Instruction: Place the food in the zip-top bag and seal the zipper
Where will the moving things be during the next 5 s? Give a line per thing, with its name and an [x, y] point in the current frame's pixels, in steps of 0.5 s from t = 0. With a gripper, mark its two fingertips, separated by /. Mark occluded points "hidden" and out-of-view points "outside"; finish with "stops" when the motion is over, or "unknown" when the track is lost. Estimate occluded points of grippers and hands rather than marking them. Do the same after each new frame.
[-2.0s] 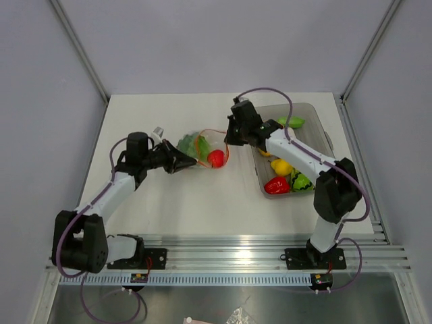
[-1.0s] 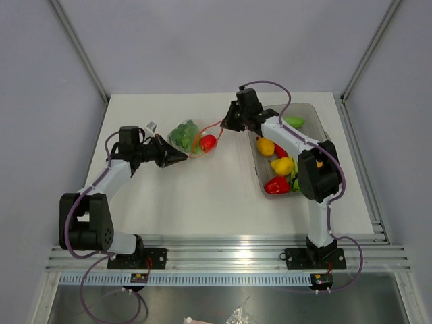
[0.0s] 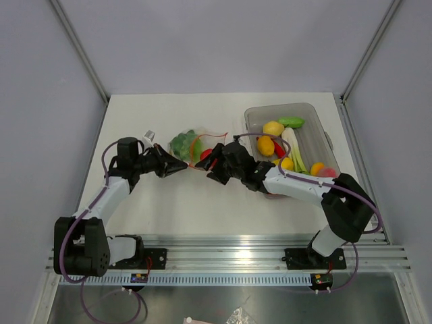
red tomato: [209, 157] [209, 157] [210, 155] [212, 152] [213, 150] [212, 149] [212, 148] [212, 150] hidden hidden hidden
robot's left gripper: [187, 165]/[187, 165] [187, 166]/[187, 166] [186, 167]/[186, 167] [183, 178]/[189, 167] [184, 172]/[186, 164] [184, 165]/[186, 157] [185, 167]/[187, 155] [185, 167]/[187, 157] [187, 164]/[188, 157] [187, 160]/[187, 160] [188, 164]/[188, 164]
robot's right gripper: [197, 165]/[207, 174] [189, 164]/[198, 172] [191, 165]/[192, 165] [193, 164]/[193, 164] [194, 165]/[194, 165] [194, 164]/[194, 164] [194, 164]/[194, 164] [194, 161]/[194, 161] [195, 159]/[195, 159] [195, 161]/[195, 161] [193, 166]/[200, 172]

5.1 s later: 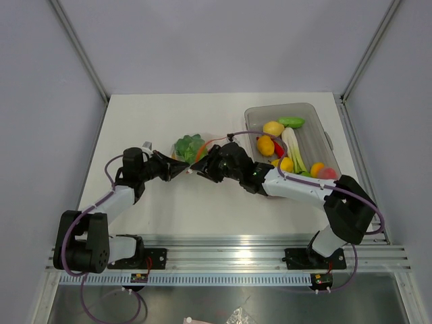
clear zip-top bag with orange zipper: [200, 151] [200, 151] [200, 151] [200, 150] [200, 149] [200, 148] [200, 148] [201, 148] [203, 150] [211, 152] [220, 150]
green lettuce: [192, 150] [192, 150] [192, 150] [192, 150] [192, 149] [192, 148] [192, 147] [192, 147] [196, 149] [206, 151] [215, 148]
red tomato: hidden hidden hidden hidden hidden hidden [216, 151] [216, 151] hidden [228, 151] [237, 146]
orange toy food piece: [177, 155] [177, 155] [177, 155] [177, 155] [177, 155] [177, 154] [177, 153] [177, 153] [180, 153] [192, 163] [201, 161]
robot's left gripper: [189, 164]/[189, 164] [189, 163]/[189, 163] [189, 163]/[189, 163] [188, 165]/[189, 162] [188, 168]/[189, 160] [191, 163]/[191, 163] [192, 162]/[192, 162] [192, 162]/[192, 162] [189, 162]/[189, 162] [185, 161]/[185, 161] [177, 160]/[177, 160]
robot's right gripper: [192, 167]/[198, 172] [189, 171]/[193, 174] [189, 170]/[191, 172] [191, 168]/[192, 168] [191, 166]/[192, 167] [192, 166]/[192, 166] [198, 164]/[198, 165] [200, 160]/[201, 161] [206, 155]/[207, 156] [226, 144]/[227, 145] [252, 135]/[252, 136]

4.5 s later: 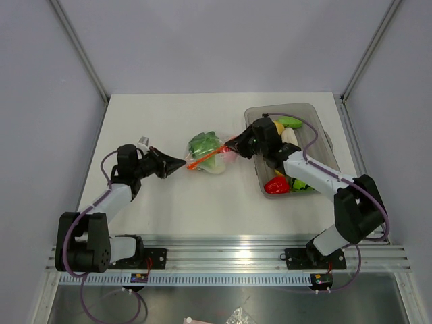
clear zip-top bag with orange zipper: [212, 153] [221, 150] [226, 148] [226, 148] [226, 148] [224, 148] [221, 148] [217, 148] [214, 148] [211, 147] [208, 139]
green lettuce: [207, 151] [216, 148] [221, 146] [220, 146] [220, 146] [218, 147] [214, 147] [210, 147] [206, 147] [204, 146] [202, 138]
red tomato: [228, 151] [238, 146] [244, 143] [243, 143] [243, 144] [241, 145] [237, 147] [232, 149] [228, 150] [225, 148] [222, 138]
orange toy food piece: [193, 164] [201, 161] [206, 159] [206, 158] [205, 156] [203, 156] [199, 157] [195, 158] [192, 158] [191, 158] [189, 149]
robot's left gripper: [184, 161]/[184, 161] [176, 160]/[176, 160] [194, 173]/[201, 159] [216, 179]/[220, 164] [215, 171]/[216, 161] [209, 167]/[209, 158] [207, 159]/[207, 159] [192, 152]/[192, 152] [182, 152]/[182, 152] [180, 139]/[180, 139] [181, 125]/[182, 119]
robot's right gripper: [228, 144]/[228, 145] [253, 135]/[254, 136] [252, 137]/[253, 138] [252, 137]/[252, 137] [252, 138]/[252, 139] [251, 139]/[252, 140] [251, 139]/[252, 139] [249, 139]/[250, 140] [245, 140]/[246, 140] [242, 131]/[243, 132] [236, 116]/[237, 116]

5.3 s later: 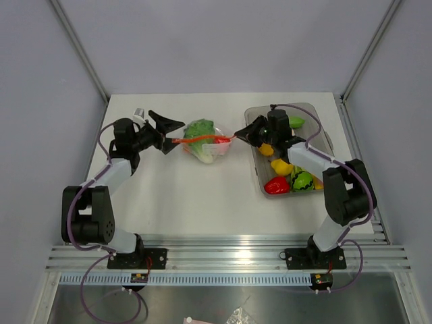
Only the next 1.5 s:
clear zip-top bag with orange zipper: [207, 140] [202, 142] [198, 144] [198, 144]
red tomato: [222, 144] [214, 148] [209, 151] [209, 151]
robot's left gripper: [181, 139]/[183, 123] [167, 143]/[176, 128] [130, 152]/[150, 139] [128, 137]/[150, 128]
robot's right gripper: [236, 134]/[237, 135] [241, 129]/[254, 139] [262, 127]/[282, 138] [287, 128]/[310, 139]

